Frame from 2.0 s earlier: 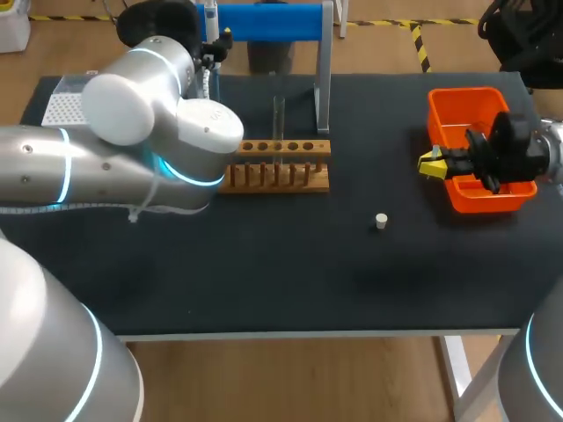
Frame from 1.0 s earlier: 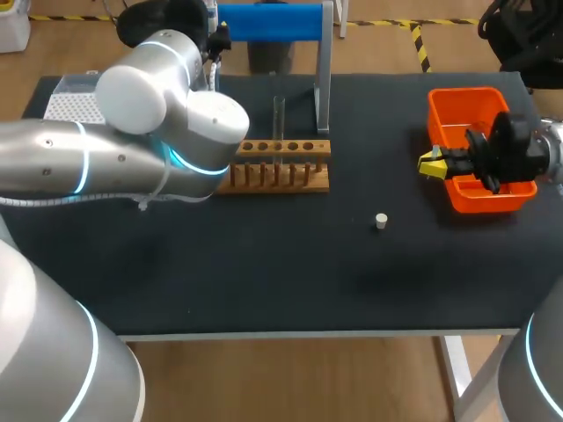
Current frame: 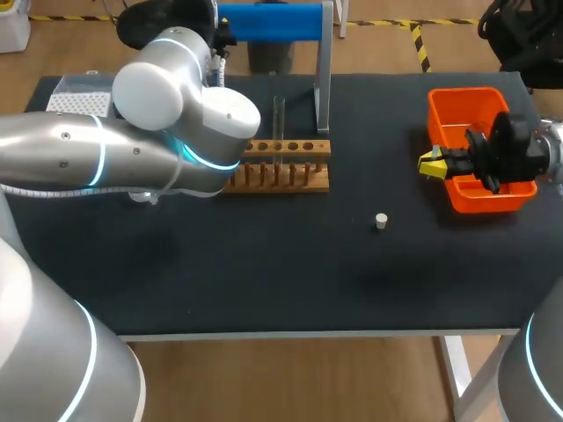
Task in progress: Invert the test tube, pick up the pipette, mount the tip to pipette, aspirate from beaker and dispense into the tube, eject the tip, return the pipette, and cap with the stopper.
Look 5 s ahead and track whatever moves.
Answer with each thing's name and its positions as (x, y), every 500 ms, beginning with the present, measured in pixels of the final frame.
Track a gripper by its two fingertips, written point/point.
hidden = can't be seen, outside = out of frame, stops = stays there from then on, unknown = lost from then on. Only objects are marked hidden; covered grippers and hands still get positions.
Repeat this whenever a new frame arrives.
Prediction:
white and blue pipette: (214, 25) (214, 25) (214, 24) (213, 21) (212, 17) (208, 16) (204, 19) (203, 26) (208, 28) (231, 41) (235, 45)
robot's left gripper: (202, 19)/(222, 21) (202, 20)/(222, 21) (204, 19)/(223, 20) (208, 19)/(219, 20) (205, 4)/(216, 5) (208, 6)/(219, 8) (205, 4)/(216, 7) (201, 4)/(211, 9) (212, 2)/(220, 8) (238, 13)/(244, 20) (242, 15)/(247, 23)

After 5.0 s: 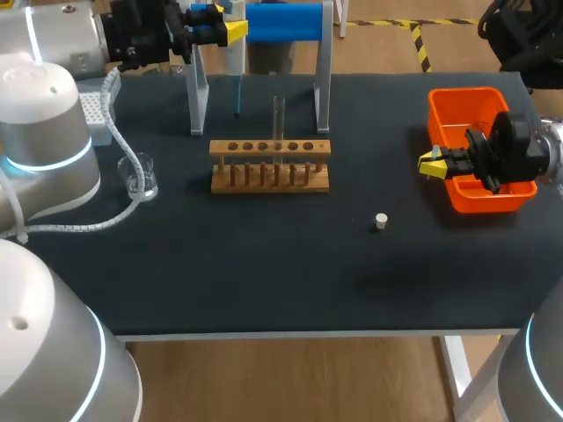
white and blue pipette: (235, 45) (256, 40) (280, 33) (302, 38) (308, 46) (308, 50) stops
blue pipette tip: (433, 160) (433, 160) (433, 160) (433, 160) (433, 160) (433, 160) (433, 160) (433, 160) (408, 159) (378, 163) (354, 166)
robot's left gripper: (242, 15)/(247, 23) (250, 9)/(253, 18) (294, 1)/(295, 10) (324, 8)/(325, 19) (324, 14)/(325, 25) (322, 20)/(323, 31) stops
robot's right gripper: (417, 166)/(416, 164) (417, 166)/(416, 164) (417, 166)/(416, 164) (417, 166)/(416, 164) (417, 166)/(416, 164) (417, 166)/(416, 164) (417, 166)/(416, 164) (417, 166)/(416, 164) (394, 166)/(393, 164) (364, 170)/(363, 168) (339, 173)/(339, 171)

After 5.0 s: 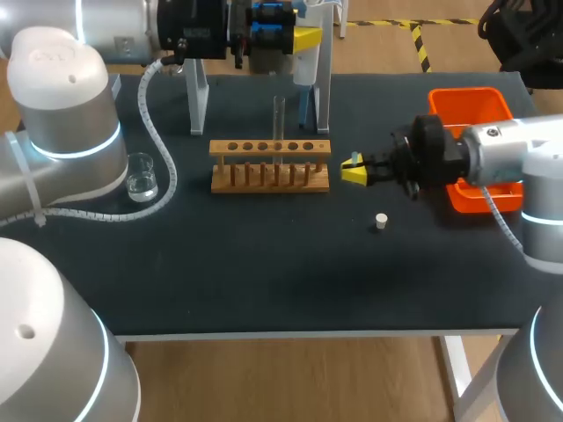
blue pipette tip: (354, 166) (340, 163) (327, 159) (314, 156) (305, 151) (302, 149) (301, 148) stops
robot's right gripper: (339, 173)/(339, 171) (331, 173)/(330, 170) (311, 165)/(311, 163) (299, 162)/(298, 160) (290, 158)/(290, 156) (287, 157)/(286, 155) (285, 156)/(285, 154) (285, 155)/(284, 152) stops

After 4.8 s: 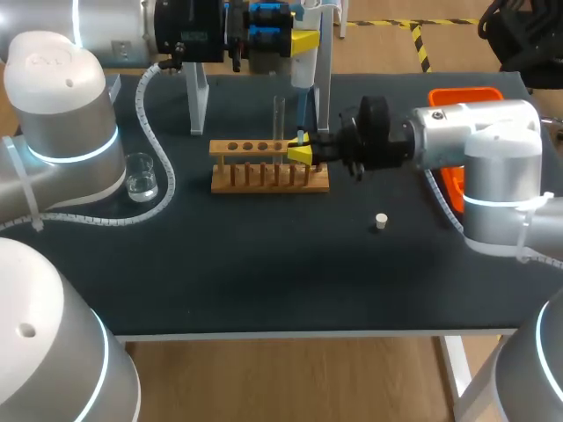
robot's right gripper: (284, 152)/(284, 149) (284, 151)/(283, 148) (284, 150)/(283, 147) (283, 149)/(282, 146) (282, 148)/(281, 146) (284, 147)/(283, 144) (283, 144)/(282, 142) (283, 139)/(283, 136) (284, 131)/(284, 129) (290, 147)/(286, 125) (319, 171)/(313, 136)

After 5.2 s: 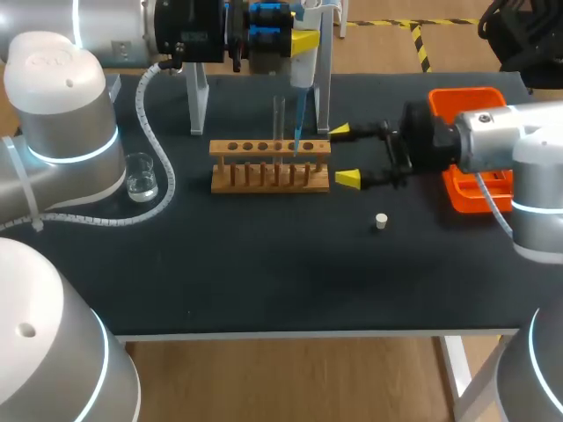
white and blue pipette: (304, 55) (304, 55) (304, 55) (244, 61) (184, 67) (136, 73) (106, 77) (108, 78) stops
blue pipette tip: (297, 141) (297, 141) (297, 141) (244, 141) (190, 142) (148, 143) (124, 146) (128, 147) (131, 150) stops
robot's left gripper: (319, 22)/(320, 33) (319, 22)/(320, 33) (319, 22)/(320, 33) (281, 26)/(283, 37) (202, 41)/(203, 53) (133, 46)/(133, 58) (110, 48)/(111, 60) stops
robot's right gripper: (331, 175)/(325, 140) (342, 180)/(335, 144) stops

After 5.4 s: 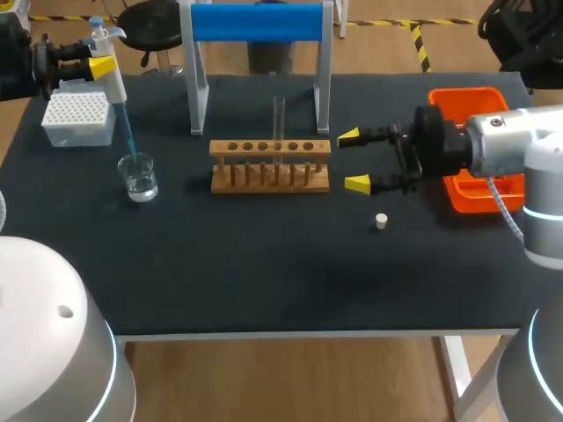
robot's right gripper: (342, 181)/(335, 145) (307, 192)/(302, 154) (263, 203)/(264, 165) (220, 199)/(226, 160) (197, 196)/(206, 159) (192, 187)/(204, 149) (186, 185)/(199, 149) (183, 186)/(196, 150) (183, 186)/(196, 150) (183, 183)/(199, 148) (170, 187)/(188, 152)

